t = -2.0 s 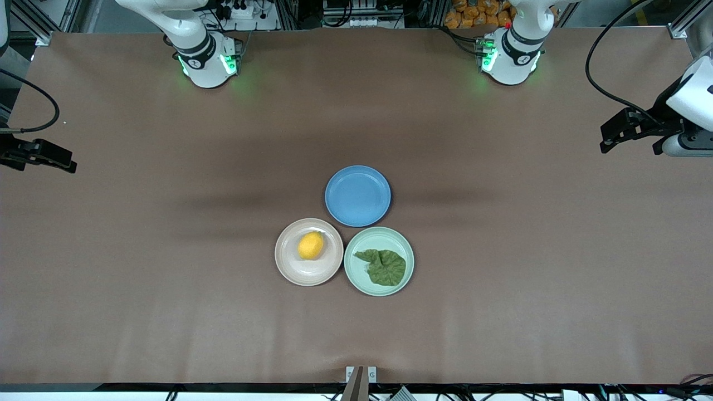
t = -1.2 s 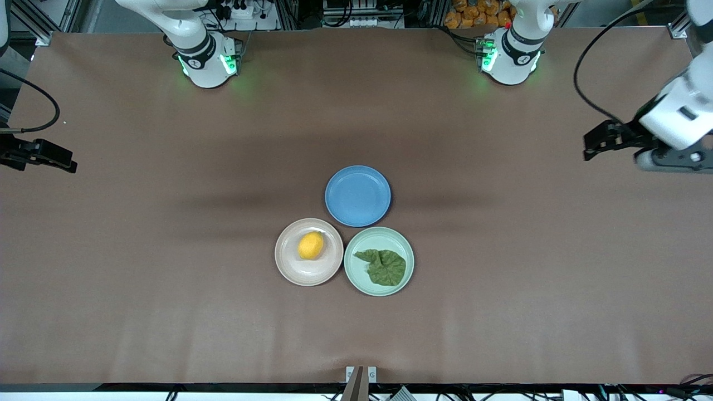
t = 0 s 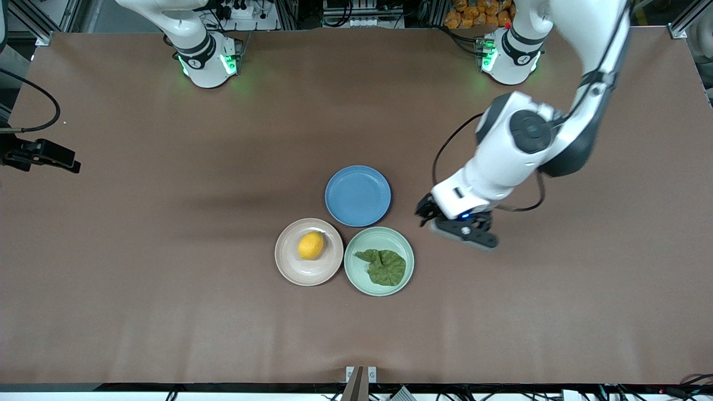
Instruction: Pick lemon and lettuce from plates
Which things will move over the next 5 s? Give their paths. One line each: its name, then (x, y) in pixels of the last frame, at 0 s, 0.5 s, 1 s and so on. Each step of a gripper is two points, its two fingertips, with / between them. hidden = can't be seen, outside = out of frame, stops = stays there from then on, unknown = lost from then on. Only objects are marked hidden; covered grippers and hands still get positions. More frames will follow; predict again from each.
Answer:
green lettuce leaf: (382, 266) (382, 266) (382, 266) (381, 266) (379, 267) (378, 268) (378, 268) (378, 268) (380, 256) (410, 253) (500, 257)
robot's left gripper: (424, 223)/(459, 236) (375, 247)/(406, 260) (362, 254)/(389, 267) (364, 257)/(389, 269) (369, 262)/(384, 268) (367, 263)/(373, 266) (369, 263)/(373, 265) (371, 263)/(372, 263) (375, 254)/(376, 254) (406, 250)/(407, 250) (507, 260)/(508, 260)
robot's right gripper: (32, 167)/(77, 169) (34, 167)/(79, 168) (43, 167)/(87, 167) (67, 167)/(109, 167) (135, 178)/(173, 182) (174, 197)/(210, 203) (215, 213)/(249, 220) (255, 226)/(285, 237) (277, 235)/(305, 246) (290, 239)/(316, 250) (297, 241)/(323, 253)

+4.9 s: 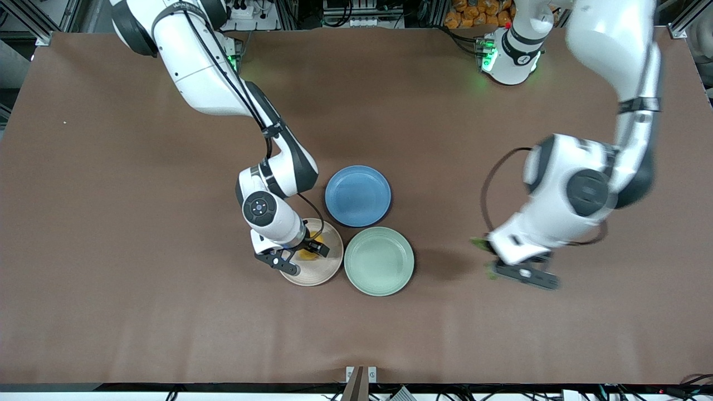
yellow lemon: (311, 245) (310, 245) (308, 245) (292, 247) (257, 247) (208, 249) (159, 251) (131, 251) (133, 246) (137, 239) (142, 229)
green lettuce leaf: (497, 256) (519, 260) (540, 264) (543, 272) stops
robot's left gripper: (495, 258)/(495, 258) (539, 258)/(540, 258) (541, 266)/(543, 266) (544, 274)/(568, 279) (572, 248)/(614, 253) (580, 224)/(621, 221) (599, 209)/(640, 204) (582, 192)/(624, 184) (563, 183)/(605, 174) (589, 170)/(632, 163) (600, 159)/(646, 151)
robot's right gripper: (296, 241)/(322, 253) (299, 242)/(324, 252) (302, 246)/(318, 253) (289, 246)/(306, 254) (252, 247)/(271, 253) (194, 250)/(215, 252) (150, 251)/(171, 251) (127, 252)/(148, 251) (129, 255)/(149, 254) (134, 239)/(153, 238) (139, 233)/(159, 232)

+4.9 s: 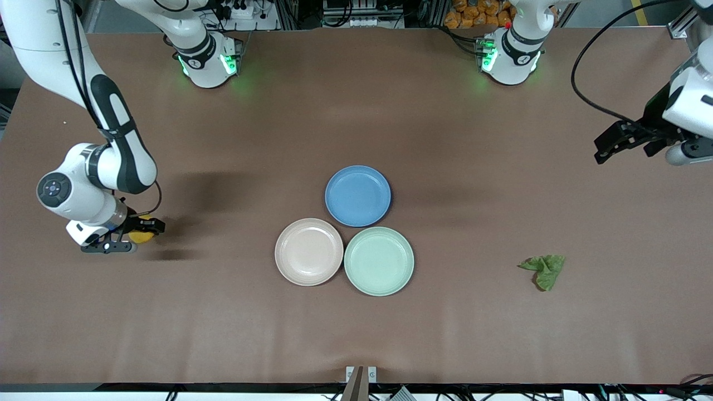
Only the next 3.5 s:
yellow lemon: (141, 229) (149, 226) stops
robot's left gripper: (599, 161)/(644, 153) (596, 153)/(641, 146) (594, 156)/(638, 150) (592, 157)/(637, 150) (595, 155)/(640, 148) (600, 149)/(649, 148) (604, 143)/(654, 143) (606, 140)/(657, 140)
robot's right gripper: (138, 233)/(158, 233) (143, 231)/(163, 230) (131, 229)/(161, 228) (112, 227)/(144, 228) (89, 208)/(123, 211) (70, 192)/(107, 197) (48, 164)/(88, 168) (45, 158)/(87, 162)

